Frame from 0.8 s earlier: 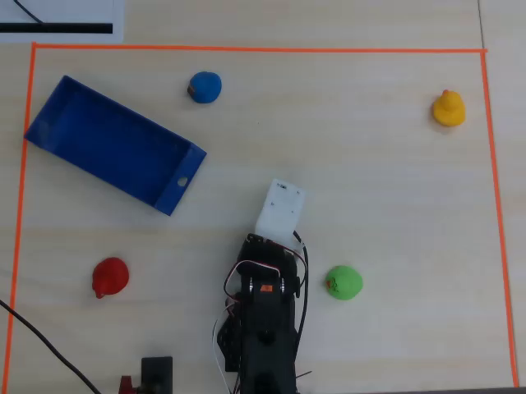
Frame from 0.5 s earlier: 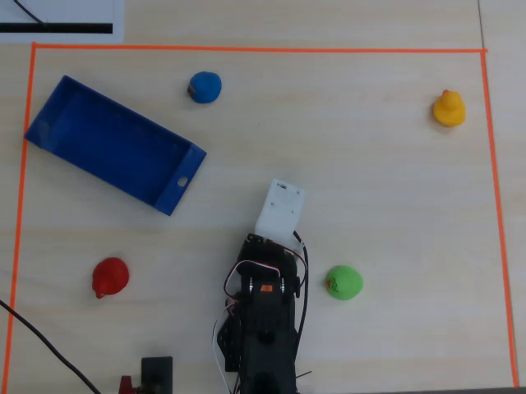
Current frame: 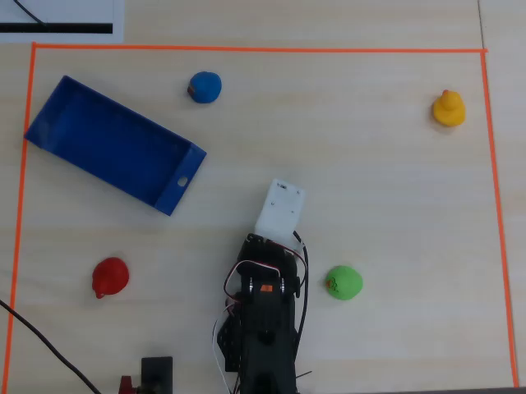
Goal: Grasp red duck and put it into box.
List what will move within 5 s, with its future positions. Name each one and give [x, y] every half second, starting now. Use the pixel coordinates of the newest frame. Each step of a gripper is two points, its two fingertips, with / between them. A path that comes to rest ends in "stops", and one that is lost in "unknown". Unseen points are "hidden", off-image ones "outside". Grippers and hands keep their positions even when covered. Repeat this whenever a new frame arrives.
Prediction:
gripper: [265, 243]/[265, 243] [265, 243]/[265, 243] [264, 243]/[264, 243] [264, 243]/[264, 243] [265, 241]/[247, 234] [205, 240]/[159, 233] [132, 270]/[78, 271] [128, 277]/[73, 281] [120, 285]/[65, 290] [120, 284]/[67, 290] [123, 281]/[72, 287]

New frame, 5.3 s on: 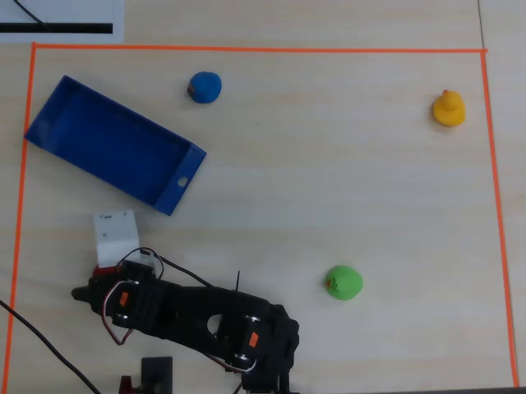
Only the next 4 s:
red duck: [110, 277] [110, 277] [111, 276] [121, 241] [123, 195] [115, 156] [97, 128] [86, 112] [87, 112]
gripper: [124, 284]/[80, 289] [124, 287]/[85, 294] [122, 279]/[91, 284] [127, 261]/[119, 261] [133, 196]/[125, 193] [118, 160]/[110, 157] [125, 152]/[88, 137] [228, 148]/[228, 148] [263, 217]/[263, 217]

